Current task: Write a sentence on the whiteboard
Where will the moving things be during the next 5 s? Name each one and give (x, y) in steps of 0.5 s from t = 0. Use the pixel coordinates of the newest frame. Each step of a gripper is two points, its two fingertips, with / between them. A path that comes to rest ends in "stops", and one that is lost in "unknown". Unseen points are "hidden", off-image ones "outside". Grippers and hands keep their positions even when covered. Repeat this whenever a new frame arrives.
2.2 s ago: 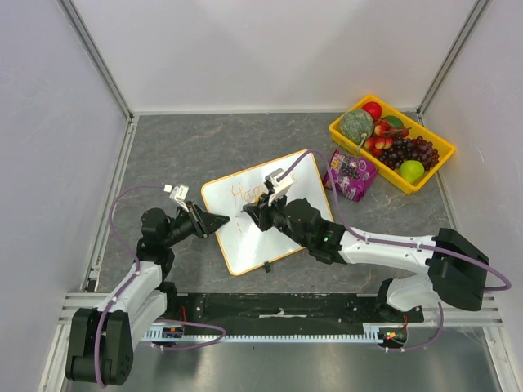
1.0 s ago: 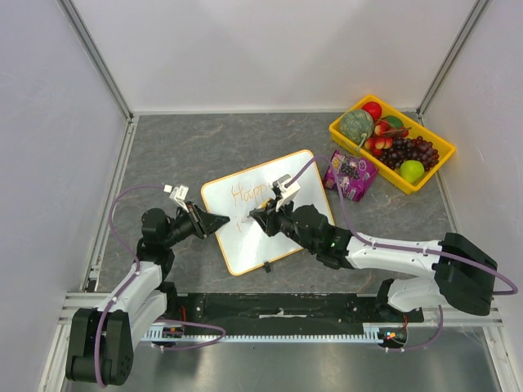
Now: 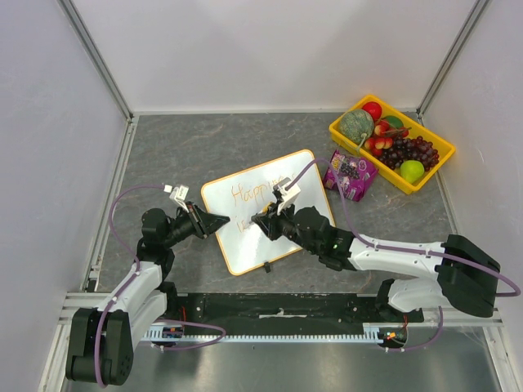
white marker with orange cap: (258, 215) (259, 210) (260, 211) (266, 212) (277, 208) (286, 204) (285, 205) (280, 203) (276, 201) stops
robot's right gripper: (254, 215)/(256, 214) (255, 208)/(257, 207) (258, 210)/(260, 209) (259, 215)/(261, 214) (271, 209)/(273, 208) (282, 204)/(284, 203) (282, 204)/(283, 203) (278, 203)/(279, 202) (273, 200)/(275, 199) stops

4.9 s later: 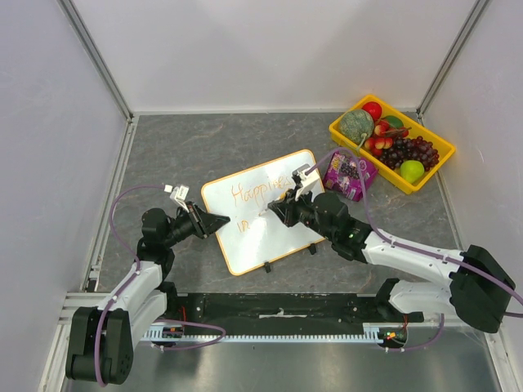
white marker with orange cap: (274, 203) (277, 207) (278, 207) (280, 203) (280, 203) (280, 203) (282, 204) (279, 195) (279, 195) (282, 197) (283, 202)

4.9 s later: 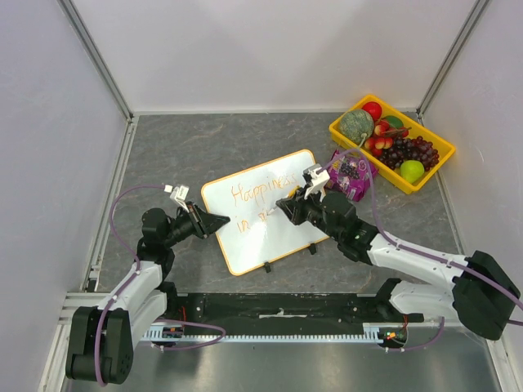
white marker with orange cap: (283, 202) (283, 200) (284, 198) (286, 200) (286, 196) (288, 197) (290, 199) (294, 189) (298, 185) (295, 188) (289, 191)
robot's left gripper: (226, 218)/(228, 218) (226, 218)/(228, 218) (226, 218)/(228, 218) (226, 218)/(228, 218) (226, 218)/(228, 218) (226, 218)/(228, 218) (226, 218)/(228, 218) (226, 218)/(228, 218) (220, 217)/(229, 219) (191, 199)/(205, 198) (244, 199)/(255, 208)
robot's right gripper: (279, 201)/(281, 200) (279, 202)/(281, 201) (280, 197)/(282, 196) (282, 201)/(284, 200) (281, 197)/(283, 196) (285, 192)/(287, 191) (286, 200)/(288, 199) (289, 187)/(291, 186) (291, 185)/(293, 184) (293, 188)/(294, 187) (282, 193)/(283, 192)

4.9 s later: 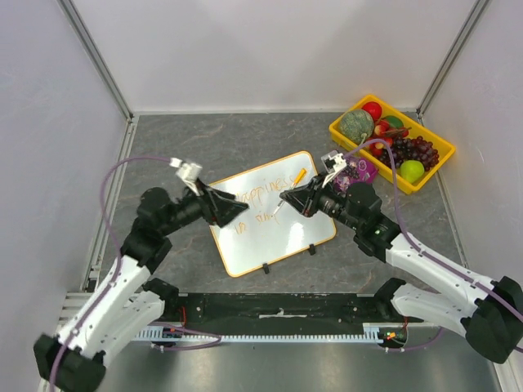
white marker with orange cap: (289, 192) (288, 187) (285, 181) (288, 192) (292, 197) (292, 200) (298, 198) (305, 195) stops
robot's left gripper: (235, 196)/(247, 204) (282, 212)/(286, 216) (280, 212)/(280, 212) (278, 223)/(278, 223) (279, 229)/(279, 229) (277, 222)/(282, 234) (225, 212)/(248, 217) (200, 225)/(222, 218) (227, 214)/(234, 214) (238, 213)/(238, 213) (237, 215)/(237, 215)
robot's right gripper: (282, 193)/(284, 192) (282, 192)/(283, 191) (281, 197)/(293, 186) (286, 202)/(287, 188) (284, 206)/(283, 201) (282, 205)/(282, 205) (295, 198)/(295, 198) (302, 194)/(302, 194) (303, 195)/(303, 195) (305, 199)/(305, 199) (312, 198)/(312, 198)

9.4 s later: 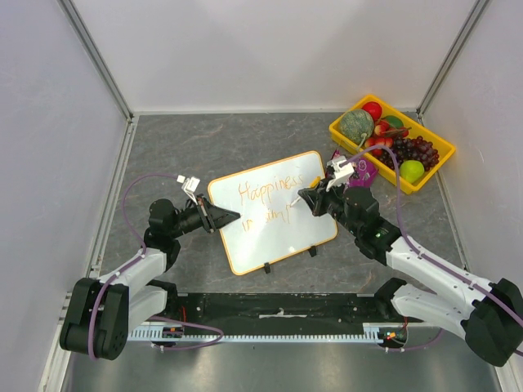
white marker with orange cap: (305, 192) (307, 189) (309, 187) (310, 182) (310, 187) (311, 194) (312, 189) (312, 187) (313, 191) (314, 186) (312, 182)
robot's right gripper: (303, 190)/(303, 190) (305, 191)/(305, 191) (308, 187)/(308, 187) (308, 179)/(308, 179) (308, 185)/(308, 185) (308, 194)/(308, 194) (310, 186)/(310, 186) (310, 185)/(310, 185) (310, 190)/(310, 190) (311, 187)/(311, 187) (309, 180)/(309, 180)

